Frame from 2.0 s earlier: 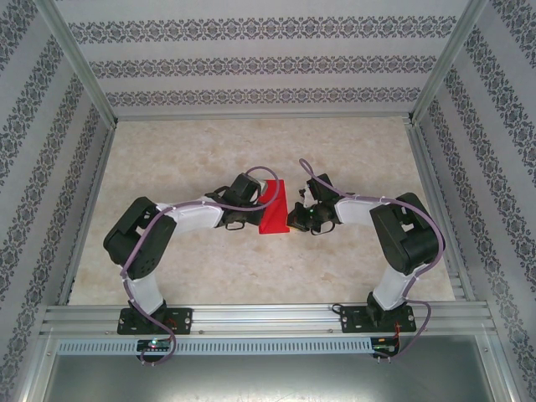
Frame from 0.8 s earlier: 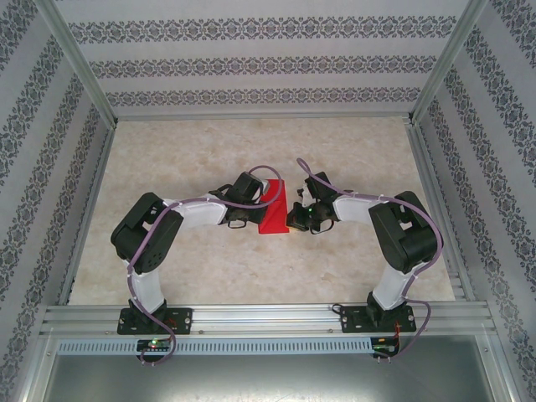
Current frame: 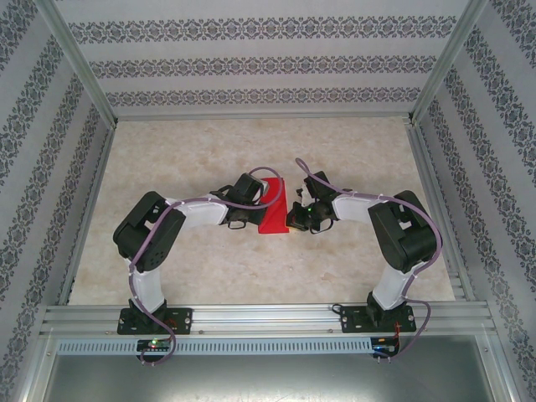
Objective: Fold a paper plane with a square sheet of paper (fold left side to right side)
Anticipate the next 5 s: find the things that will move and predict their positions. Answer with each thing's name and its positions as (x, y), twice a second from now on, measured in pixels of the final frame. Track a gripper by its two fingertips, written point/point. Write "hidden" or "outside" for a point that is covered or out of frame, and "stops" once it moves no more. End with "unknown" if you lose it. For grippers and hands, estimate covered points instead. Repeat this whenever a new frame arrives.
robot's left gripper: (260, 212)/(260, 212) (260, 212)/(261, 212) (260, 212)/(261, 212) (261, 212)/(261, 212) (262, 212)/(262, 212) (259, 211)/(264, 213) (268, 207)/(272, 209) (272, 230)/(275, 230) (270, 225)/(273, 226) (267, 226)/(270, 226) (267, 227)/(267, 227)
robot's right gripper: (287, 226)/(287, 226) (287, 224)/(287, 224) (275, 203)/(275, 203) (269, 207)/(269, 207) (273, 211)/(273, 211) stops

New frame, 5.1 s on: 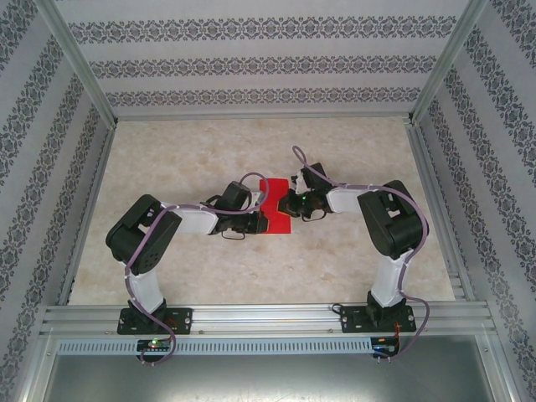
robot's left gripper: (266, 227)/(267, 227) (267, 227)/(267, 227) (267, 227)/(267, 227) (267, 227)/(267, 227) (267, 227)/(267, 227) (266, 227)/(267, 227) (267, 227)/(267, 228) (274, 226)/(274, 226) (269, 228)/(270, 228) (267, 229)/(268, 229) (258, 237)/(259, 237)
robot's right gripper: (279, 210)/(279, 210) (271, 214)/(271, 214) (269, 219)/(269, 219) (272, 217)/(272, 217) (290, 205)/(290, 205) (282, 204)/(282, 204) (277, 212)/(277, 212) stops

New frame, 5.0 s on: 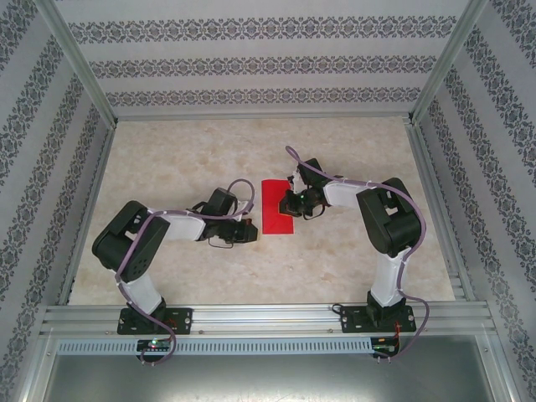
red paper sheet: (277, 207) (277, 207) (277, 207) (277, 207) (277, 207) (278, 205) (278, 201) (279, 198) (269, 150) (259, 135) (262, 131)
robot's left gripper: (258, 238)/(258, 237) (268, 224)/(269, 224) (267, 229)/(268, 229) (255, 228)/(260, 227) (264, 211)/(271, 209) (265, 209)/(266, 209) (263, 209)/(265, 209) (236, 201)/(252, 196) (238, 163)/(244, 161) (255, 154)/(255, 154) (255, 154)/(255, 154)
robot's right gripper: (281, 212)/(281, 212) (281, 212)/(281, 212) (281, 212)/(281, 212) (281, 197)/(292, 200) (292, 203)/(309, 210) (286, 200)/(301, 209) (273, 201)/(280, 206) (281, 188)/(281, 188) (282, 138)/(282, 138) (266, 139)/(266, 139) (268, 142)/(269, 142)

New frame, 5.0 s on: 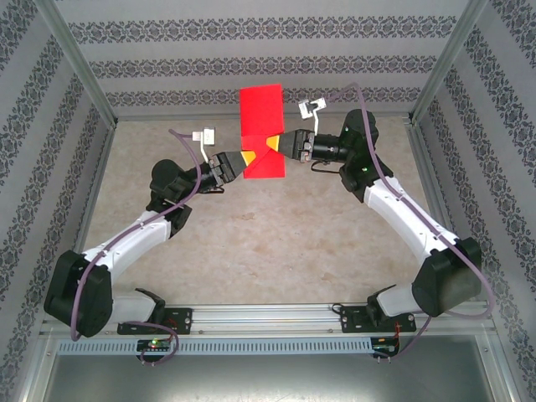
red paper sheet: (262, 131) (268, 162) (263, 179) (258, 196) (253, 213) stops
robot's left gripper: (255, 154)/(255, 154) (261, 182)/(262, 182) (242, 208)/(243, 208) (250, 219)/(251, 220) (258, 223)/(267, 226) (255, 211)/(273, 212) (227, 220)/(241, 213) (231, 223)/(244, 216) (236, 222)/(244, 217) (240, 221)/(245, 218) (240, 221)/(245, 218)
robot's right gripper: (268, 142)/(268, 142) (310, 150)/(328, 151) (341, 169)/(371, 175) (346, 170)/(376, 176) (345, 175)/(375, 180) (324, 179)/(351, 183) (262, 192)/(276, 195) (254, 188)/(266, 191) stops

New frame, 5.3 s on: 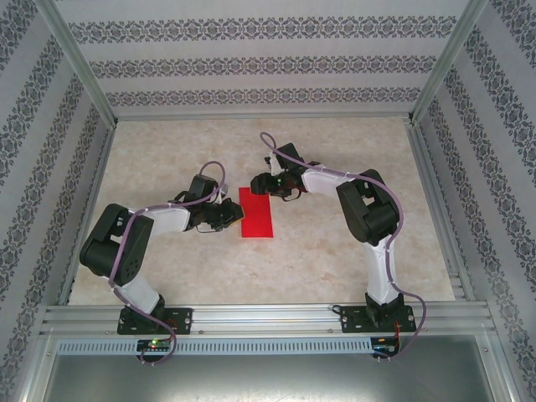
robot's left gripper: (242, 218)/(244, 216) (244, 222)/(244, 221) (245, 223)/(246, 223) (246, 223)/(246, 223) (245, 223)/(246, 223) (235, 207)/(241, 204) (255, 200)/(257, 199) stops
robot's right gripper: (254, 190)/(268, 192) (262, 188)/(281, 186) (257, 244)/(274, 224) (247, 253)/(257, 232) (251, 238)/(251, 238) (255, 235)/(255, 235) (251, 233)/(251, 233) (263, 222)/(263, 222) (265, 216)/(265, 216) stops

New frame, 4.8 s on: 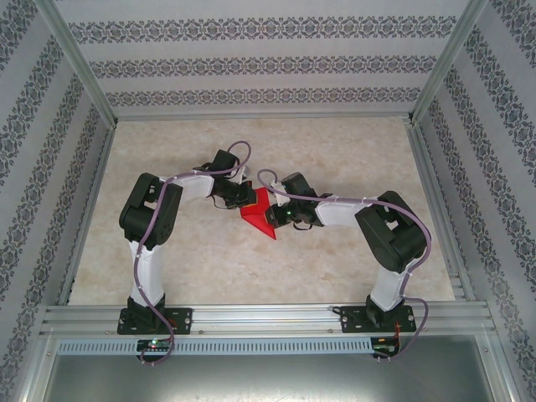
robot's left gripper: (256, 203)/(256, 203) (256, 203)/(256, 203) (256, 204)/(256, 203) (256, 204)/(256, 203) (256, 204)/(256, 203) (253, 192)/(254, 191) (253, 209)/(253, 209) (261, 212)/(261, 211) (257, 218)/(257, 218) (257, 215)/(257, 215) (259, 203)/(260, 203)

